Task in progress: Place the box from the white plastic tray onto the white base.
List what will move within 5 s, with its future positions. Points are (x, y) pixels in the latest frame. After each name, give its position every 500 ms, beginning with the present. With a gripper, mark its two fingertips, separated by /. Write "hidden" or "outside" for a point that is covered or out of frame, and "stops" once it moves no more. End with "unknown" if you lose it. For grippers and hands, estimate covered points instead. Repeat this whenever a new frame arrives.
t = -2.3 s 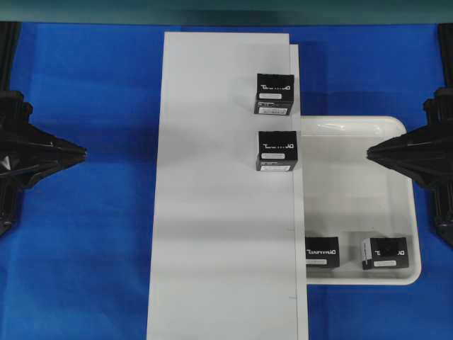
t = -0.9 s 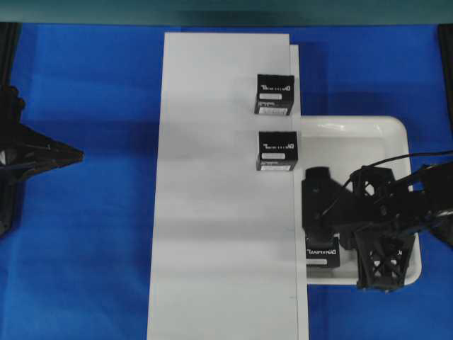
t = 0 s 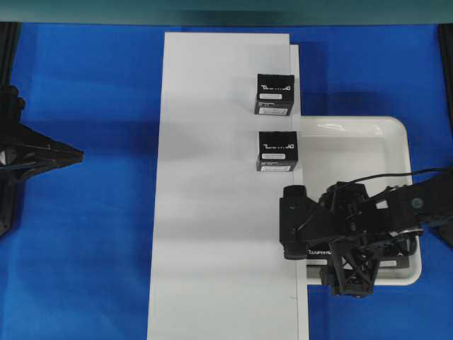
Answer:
black Dynamixel box: (320, 252) (320, 252) (320, 252) (323, 248) (338, 229) (351, 210) (326, 206) (301, 205) (285, 209) (276, 210) (277, 209)
robot's right gripper: (322, 280)/(319, 228) (315, 279)/(314, 230) (313, 277)/(312, 233) (325, 267)/(325, 239) (360, 247)/(360, 216) (352, 230)/(353, 196) (323, 226)/(324, 192) (295, 223)/(294, 190) (269, 229)/(268, 197) stops

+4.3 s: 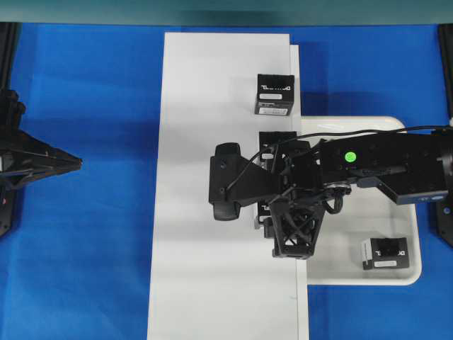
robot's left gripper: (55, 149)/(55, 149) (55, 149)/(55, 149) (55, 149)/(55, 149) (55, 150)/(55, 150) (55, 149)/(54, 149) (57, 152)/(57, 152) (58, 156)/(58, 156) (59, 158)/(59, 158) (37, 151)/(37, 151) (25, 149)/(25, 149) (23, 150)/(23, 150)
robot's right gripper: (268, 231)/(267, 200) (269, 228)/(268, 198) (269, 230)/(269, 200) (271, 233)/(270, 203) (275, 240)/(274, 197) (272, 244)/(271, 193) (263, 227)/(265, 169) (306, 215)/(304, 154) (376, 207)/(367, 143) (436, 203)/(422, 138) outside/(442, 139)

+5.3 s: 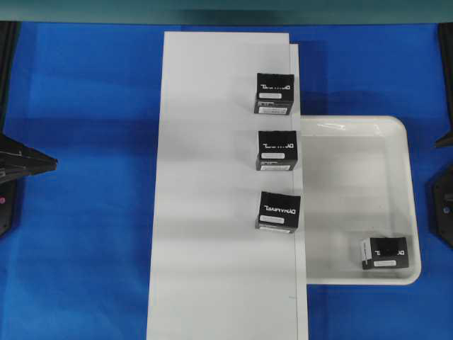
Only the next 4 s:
robot's left gripper: (23, 150)/(23, 150) (22, 149)/(22, 149) (27, 149)/(27, 149) (29, 150)/(29, 150) (28, 156)/(28, 156) (29, 157)/(29, 157) (29, 157)/(29, 157) (29, 157)/(29, 157) (33, 160)/(33, 160)
robot's right gripper: (452, 205)/(437, 141) (447, 197)/(435, 135) (448, 200)/(437, 139) (439, 200)/(428, 141) (435, 201)/(424, 143) stops

